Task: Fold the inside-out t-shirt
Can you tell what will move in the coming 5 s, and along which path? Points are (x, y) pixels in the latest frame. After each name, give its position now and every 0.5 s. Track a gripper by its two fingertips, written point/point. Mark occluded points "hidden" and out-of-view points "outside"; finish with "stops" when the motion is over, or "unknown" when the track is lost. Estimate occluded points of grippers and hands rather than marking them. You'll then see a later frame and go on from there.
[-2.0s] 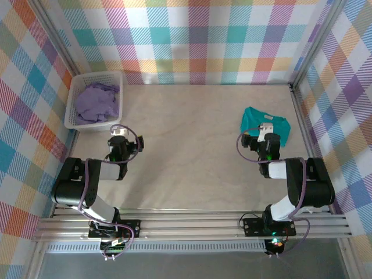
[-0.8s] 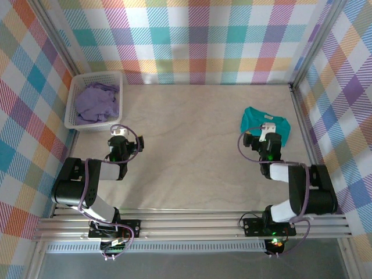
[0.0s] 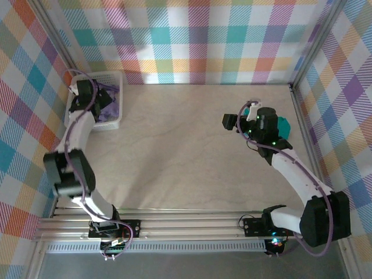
purple t-shirt: (97, 104) (97, 104) (98, 104) (124, 111) (151, 118) (177, 125) (181, 129) (182, 130) (187, 125) (189, 112) (190, 100)
folded teal t-shirt: (265, 127) (265, 127) (265, 127) (270, 126) (274, 126) (279, 126) stops
robot's left gripper: (84, 109)/(101, 97) (91, 116)/(106, 108) (101, 107)/(102, 107) (77, 48)/(78, 47) (154, 89)/(155, 89) (170, 96)/(171, 96) (183, 103)/(184, 103) (185, 104)/(186, 104) (159, 105)/(179, 102) (151, 145)/(161, 143) (130, 90)/(130, 90)
robot's right gripper: (226, 115)/(244, 116) (223, 119)/(241, 120) (222, 121)/(239, 123) (227, 112)/(247, 114) (222, 119)/(235, 123) (243, 121)/(257, 125) (222, 121)/(235, 120) (200, 141)/(204, 139) (232, 115)/(232, 115) (234, 116)/(234, 116) (260, 73)/(260, 73)

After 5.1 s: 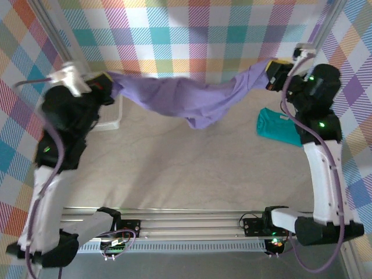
purple t-shirt: (191, 98) (191, 113) (191, 129) (192, 144) (191, 144) (184, 128) (178, 101) (186, 90) (189, 67) (181, 133) (181, 133)
robot's left gripper: (108, 74)/(108, 74) (104, 80)/(105, 80) (132, 93)/(145, 88) (136, 152)/(153, 147) (143, 182)/(154, 179) (144, 133)/(144, 133) (91, 69)/(91, 69) (110, 30)/(110, 30) (106, 78)/(106, 78) (141, 171)/(157, 167) (202, 162)/(211, 171)
robot's right gripper: (271, 61)/(271, 61) (272, 62)/(272, 62) (235, 85)/(243, 87) (238, 151)/(252, 154) (242, 162)/(251, 164) (241, 115)/(241, 115) (284, 61)/(284, 61) (256, 21)/(256, 21) (266, 47)/(266, 47) (241, 140)/(249, 142) (243, 130)/(254, 133)

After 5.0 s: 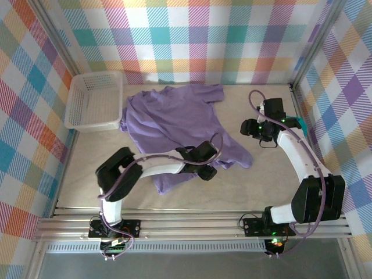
purple t-shirt: (181, 133) (181, 133) (180, 133) (180, 133) (180, 133) (180, 133) (180, 133) (180, 132) (181, 131) (185, 130) (189, 133)
robot's left gripper: (202, 162)/(211, 171) (213, 163)/(213, 164) (211, 159)/(211, 159) (208, 154)/(208, 154) (202, 154)/(202, 154) (199, 152)/(206, 157) (199, 155)/(208, 163) (203, 147)/(203, 147) (194, 138)/(194, 138) (199, 134)/(199, 135) (210, 141)/(210, 141)
robot's right gripper: (243, 130)/(255, 133) (241, 134)/(252, 137) (236, 143)/(246, 146) (215, 164)/(224, 166) (215, 158)/(215, 158) (212, 155)/(212, 155) (214, 151)/(214, 151) (215, 157)/(224, 155) (193, 161)/(198, 157) (187, 146)/(192, 142) (187, 142)/(193, 138)

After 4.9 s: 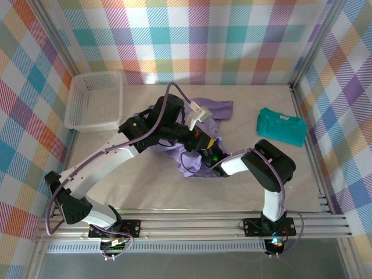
purple t-shirt: (188, 133) (191, 136) (188, 137) (185, 140) (189, 144) (192, 143) (181, 131) (178, 130) (181, 137) (199, 123) (202, 124)
robot's left gripper: (213, 142)/(213, 142) (192, 133)/(192, 134) (204, 128)/(204, 128) (208, 122)/(208, 123) (186, 113)/(186, 113) (184, 97)/(184, 97) (130, 83)/(130, 83) (131, 99)/(131, 99) (131, 112)/(131, 112) (145, 138)/(157, 134) (183, 135)/(191, 135)
robot's right gripper: (186, 142)/(193, 138) (190, 147)/(197, 142) (181, 143)/(188, 139) (183, 134)/(194, 130) (190, 138)/(202, 134) (197, 146)/(203, 144) (196, 146)/(196, 146) (183, 129)/(183, 129) (193, 108)/(193, 108) (205, 96)/(205, 96) (203, 85)/(203, 85)

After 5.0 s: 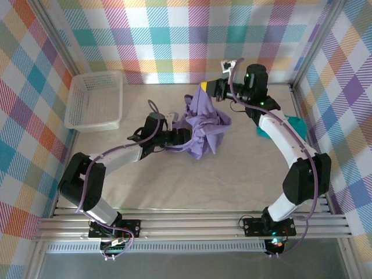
purple t-shirt: (202, 124) (202, 106) (202, 124) (200, 131) (200, 133) (198, 126) (187, 118) (177, 112) (184, 121) (191, 130) (196, 137)
robot's left gripper: (184, 136)/(191, 135) (195, 153)/(195, 153) (169, 136)/(181, 138) (172, 110)/(183, 107) (178, 107)/(188, 104) (180, 97)/(180, 97) (147, 38)/(147, 38) (175, 54)/(175, 54) (158, 87)/(158, 87) (138, 153)/(147, 150) (157, 139)/(169, 138)
robot's right gripper: (203, 84)/(203, 84) (207, 49)/(207, 49) (198, 76)/(198, 76) (198, 92)/(198, 92) (198, 97)/(198, 97) (201, 95)/(201, 95) (211, 86)/(211, 86) (235, 66)/(235, 66) (220, 47)/(220, 47) (170, 120)/(170, 120) (172, 103)/(172, 103)

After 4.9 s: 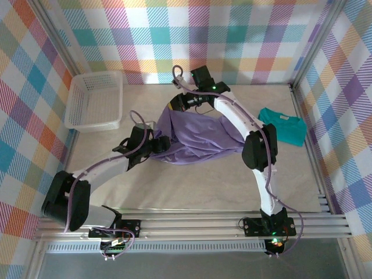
purple t-shirt: (196, 137) (196, 138) (196, 139) (196, 142) (195, 146) (195, 148) (197, 150) (198, 152) stops
robot's left gripper: (155, 142)/(167, 141) (167, 133)/(173, 133) (169, 128)/(169, 128) (163, 132)/(164, 132) (162, 133)/(162, 133) (159, 135)/(159, 135) (153, 144)/(167, 144) (183, 145)/(190, 152) (185, 134)/(185, 134) (182, 135)/(182, 135) (158, 140)/(171, 140)
robot's right gripper: (170, 106)/(170, 106) (176, 101)/(176, 101) (194, 125)/(202, 121) (186, 141)/(186, 141) (186, 142)/(194, 135) (191, 140)/(191, 140) (199, 130)/(199, 130) (199, 127)/(199, 127) (208, 127)/(216, 122) (194, 149)/(196, 147) (193, 145)/(193, 145)

